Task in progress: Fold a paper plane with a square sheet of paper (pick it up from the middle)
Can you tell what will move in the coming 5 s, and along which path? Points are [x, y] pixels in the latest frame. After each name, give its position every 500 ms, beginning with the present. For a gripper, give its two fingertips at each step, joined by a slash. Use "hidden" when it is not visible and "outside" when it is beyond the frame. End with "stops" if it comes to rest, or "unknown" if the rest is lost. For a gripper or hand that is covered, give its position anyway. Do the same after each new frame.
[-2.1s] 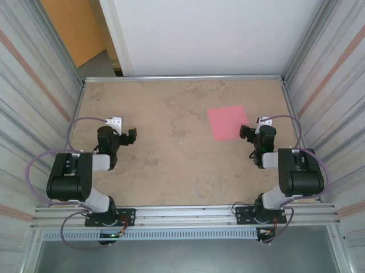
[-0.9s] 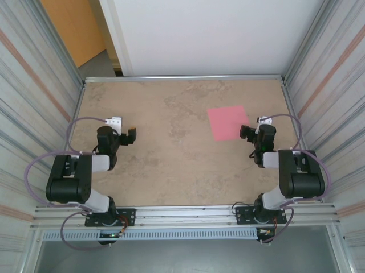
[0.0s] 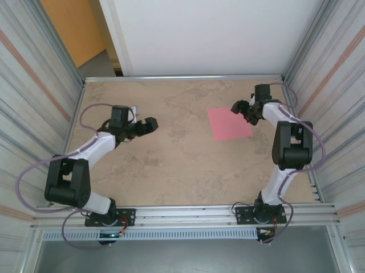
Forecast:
pink paper sheet: [229, 123] [229, 123] [224, 129] [204, 145] [194, 152] [194, 152] [193, 151] [192, 149] [189, 148] [188, 148] [185, 148]
robot's left gripper: [142, 130]/[156, 125] [162, 135]/[173, 129] [163, 135]/[172, 130] [169, 142]/[175, 138] [178, 150]/[182, 147] [179, 151]/[181, 149] [179, 150]/[182, 149] [180, 149]/[183, 147] [181, 148]/[186, 144] stops
robot's right gripper: [234, 111]/[245, 118] [231, 111]/[240, 117] [230, 116]/[237, 120] [206, 139]/[212, 144] [207, 136]/[211, 139] [206, 145]/[209, 146] [204, 145]/[207, 146] [199, 145]/[201, 146] [195, 144]/[197, 145] [192, 144]/[195, 145] [188, 146]/[190, 147]

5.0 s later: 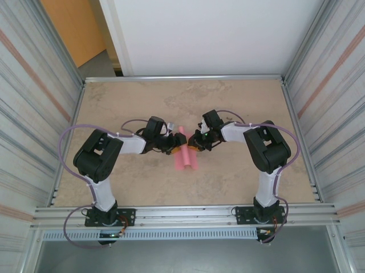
pink paper sheet: [185, 148] [184, 150] [182, 136] [181, 123] [182, 123] [189, 122] [202, 123] [183, 138] stops
robot's left gripper: [180, 148]/[187, 143] [178, 148]/[181, 147] [176, 124]/[177, 122] [178, 120]/[179, 118] [177, 120]/[178, 119] [164, 125]/[168, 118] [151, 134]/[159, 124] [154, 140]/[162, 131] [167, 144]/[176, 138] [173, 142]/[182, 138] [172, 143]/[180, 139]
robot's right gripper: [188, 146]/[190, 147] [196, 138]/[201, 142] [196, 124]/[204, 130] [187, 118]/[191, 122] [189, 119]/[190, 121] [198, 119]/[198, 119] [203, 116]/[203, 116] [180, 135]/[180, 135] [185, 135]/[185, 135] stops

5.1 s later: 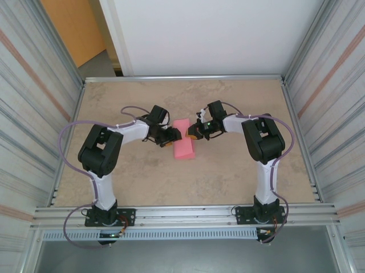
robot's right gripper: [186, 135]/[186, 135] [187, 133]/[189, 135] [201, 131]/[204, 134] [202, 131]/[205, 134] [202, 134]/[205, 137] [201, 134]/[204, 136] [197, 134]/[201, 137] [190, 137]/[192, 139] [190, 137]/[192, 139] [189, 138]/[191, 139] [191, 142]/[192, 143]

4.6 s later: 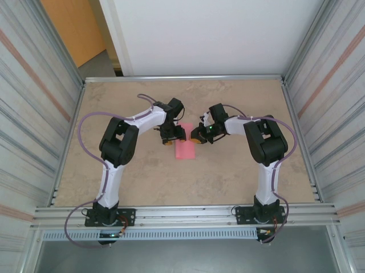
robot's left gripper: [171, 147]/[182, 145] [171, 147]/[182, 145] [172, 142]/[182, 140] [174, 145]/[183, 142] [174, 145]/[182, 143] [173, 145]/[182, 143] [173, 146]/[182, 143] [173, 146]/[182, 143] [173, 145]/[182, 142] [173, 134]/[181, 132] [185, 139]/[188, 137]

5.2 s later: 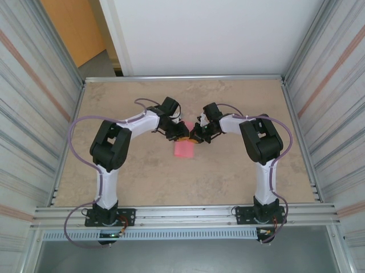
robot's left gripper: [186, 139]/[189, 138] [185, 141]/[186, 140] [184, 141]/[185, 140] [170, 140]/[171, 139] [184, 135]/[185, 134] [181, 137]/[182, 136] [171, 133]/[172, 132] [182, 133]/[183, 132] [165, 126]/[166, 125] [180, 127]/[181, 126] [181, 126]/[182, 125]

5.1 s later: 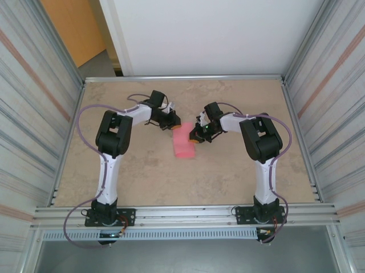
robot's left gripper: [180, 126]/[180, 125] [167, 118]/[168, 118] [181, 131]/[182, 131] [182, 141]/[183, 141] [178, 145]/[179, 145] [173, 144]/[174, 143] [181, 148]/[181, 148] [174, 151]/[174, 150] [180, 151]/[181, 151] [176, 157]/[177, 156] [170, 153]/[172, 152]

